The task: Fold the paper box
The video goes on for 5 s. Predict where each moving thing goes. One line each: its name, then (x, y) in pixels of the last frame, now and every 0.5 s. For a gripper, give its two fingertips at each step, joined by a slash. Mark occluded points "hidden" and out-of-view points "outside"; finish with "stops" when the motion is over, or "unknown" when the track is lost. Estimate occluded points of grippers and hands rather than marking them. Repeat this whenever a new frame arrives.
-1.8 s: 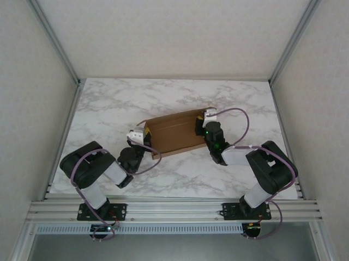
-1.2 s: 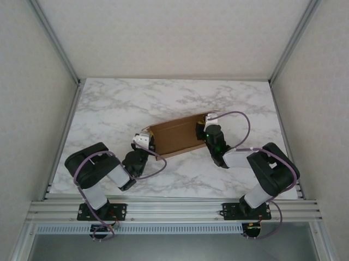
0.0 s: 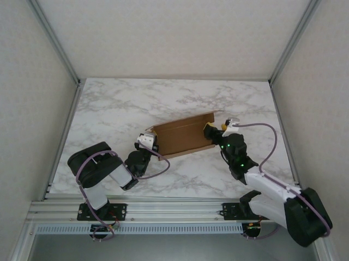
brown cardboard box: (184, 135) (185, 135) (186, 135) (186, 134) (186, 134) (186, 134) (186, 134) (185, 131) (183, 125) (183, 121) (182, 120)
robot's left gripper: (154, 132)/(154, 132) (155, 132)/(155, 132) (156, 131)/(156, 131) (157, 134)/(161, 136) (157, 136)/(162, 139) (149, 139)/(154, 141) (132, 130)/(137, 130) (137, 131)/(146, 131) (142, 128)/(151, 129) (141, 118)/(150, 120) (146, 114)/(151, 115)
robot's right gripper: (209, 124)/(221, 125) (235, 113)/(241, 115) (199, 107)/(202, 108) (195, 119)/(198, 120) (195, 120)/(198, 120) (195, 121)/(198, 122) (194, 121)/(198, 122) (200, 105)/(211, 107) (213, 110)/(226, 111) (208, 97)/(219, 91) (207, 94)/(211, 90)

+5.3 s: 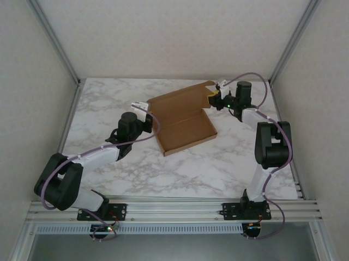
brown cardboard box: (182, 118) (178, 118) (178, 121) (177, 130) (176, 133) (176, 130) (176, 130) (176, 132) (177, 133) stops
robot's left gripper: (149, 112)/(150, 112) (143, 104)/(143, 104) (149, 107)/(149, 107) (146, 118)/(146, 118) (145, 123)/(145, 123) (146, 122)/(146, 122) (146, 121)/(146, 121) (145, 122)/(145, 122) (145, 124)/(146, 124) (146, 125)/(146, 125) (148, 127)/(149, 127)
robot's right gripper: (207, 97)/(209, 95) (201, 102)/(201, 102) (207, 107)/(207, 107) (205, 115)/(205, 115) (204, 118)/(204, 118) (202, 117)/(202, 117) (203, 116)/(203, 116) (202, 125)/(208, 126) (210, 121)/(222, 124) (218, 103)/(225, 104) (196, 103)/(202, 104)

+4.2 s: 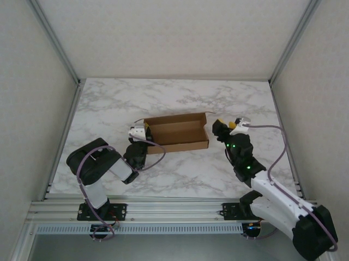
robot's left gripper: (145, 124)/(146, 124) (147, 126)/(147, 126) (149, 128)/(150, 128) (149, 135)/(156, 137) (143, 135)/(152, 137) (124, 129)/(136, 128) (132, 115)/(145, 112) (137, 114)/(148, 111) (141, 111)/(151, 108) (156, 133)/(163, 130) (154, 130)/(162, 127)
robot's right gripper: (218, 119)/(229, 122) (209, 98)/(215, 100) (191, 110)/(198, 111) (193, 126)/(199, 127) (193, 127)/(200, 128) (193, 127)/(201, 128) (193, 131)/(200, 132) (194, 140)/(200, 140) (192, 139)/(197, 139) (191, 139)/(196, 139) (193, 140)/(200, 140)

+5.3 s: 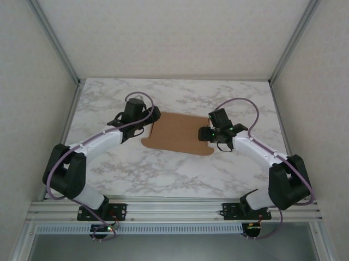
brown cardboard box: (178, 134) (179, 134) (179, 133) (178, 133) (181, 132) (182, 131) (182, 131) (183, 130) stops
robot's left gripper: (144, 117)/(156, 111) (145, 128)/(155, 123) (149, 127)/(157, 123) (150, 125)/(157, 122) (154, 124)/(157, 122) (153, 124)/(155, 122) (154, 124)/(157, 122) (155, 123)/(158, 121) stops
robot's right gripper: (202, 135)/(214, 136) (207, 133)/(219, 137) (203, 133)/(210, 137) (203, 132)/(215, 138) (201, 130)/(211, 139) (202, 128)/(211, 138) (211, 130)/(223, 137) (205, 143)/(214, 152) (210, 140)/(220, 148) (203, 142)/(212, 150) (196, 141)/(204, 149)

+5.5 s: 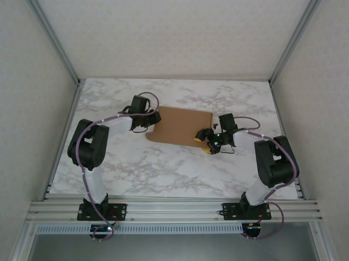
robot's left gripper: (156, 120)/(159, 119) (157, 121)/(161, 119) (153, 125)/(161, 122) (152, 133)/(161, 131) (151, 137)/(161, 135) (150, 139)/(159, 136) (150, 142)/(160, 139) (147, 136)/(157, 134) (153, 138)/(163, 137) (157, 139)/(165, 137) (157, 144)/(165, 141)
robot's right gripper: (195, 140)/(202, 148) (203, 142)/(215, 150) (206, 140)/(218, 147) (207, 139)/(219, 145) (206, 136)/(217, 142) stops

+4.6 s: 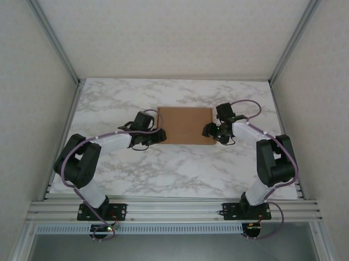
robot's left gripper: (157, 140)/(165, 137) (158, 144)/(166, 142) (159, 143)/(164, 140) (160, 144)/(163, 140) (157, 145)/(163, 140) (158, 142)/(162, 137) (152, 137)/(160, 132) (149, 124)/(157, 120) (152, 125)/(157, 122) stops
robot's right gripper: (205, 135)/(216, 140) (204, 136)/(215, 141) (204, 134)/(214, 138) (203, 133)/(213, 138) (201, 137)/(210, 142) (202, 135)/(211, 141) (206, 131)/(219, 138) (208, 116)/(221, 123) (204, 118)/(215, 126) (202, 119)/(213, 128) (203, 118)/(212, 127)

